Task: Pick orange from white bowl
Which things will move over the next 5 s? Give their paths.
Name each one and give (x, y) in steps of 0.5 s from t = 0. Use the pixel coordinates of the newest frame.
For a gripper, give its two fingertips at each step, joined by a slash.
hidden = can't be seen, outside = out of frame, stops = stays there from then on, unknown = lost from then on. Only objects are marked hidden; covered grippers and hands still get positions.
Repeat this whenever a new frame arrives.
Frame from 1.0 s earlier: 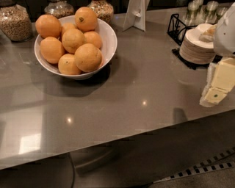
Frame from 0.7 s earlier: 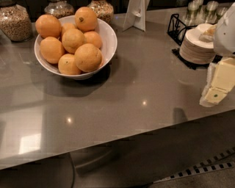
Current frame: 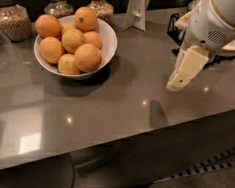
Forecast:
robot gripper with cream fingers: (171, 88)/(176, 25) (142, 74)/(151, 12) (130, 69)/(141, 8) (118, 67)/(132, 12) (104, 65)/(119, 17) (89, 63)/(106, 24) (80, 63)/(98, 28) (77, 66)/(95, 32) (74, 69)/(92, 36) (76, 71)/(93, 41) (80, 70)/(93, 50)

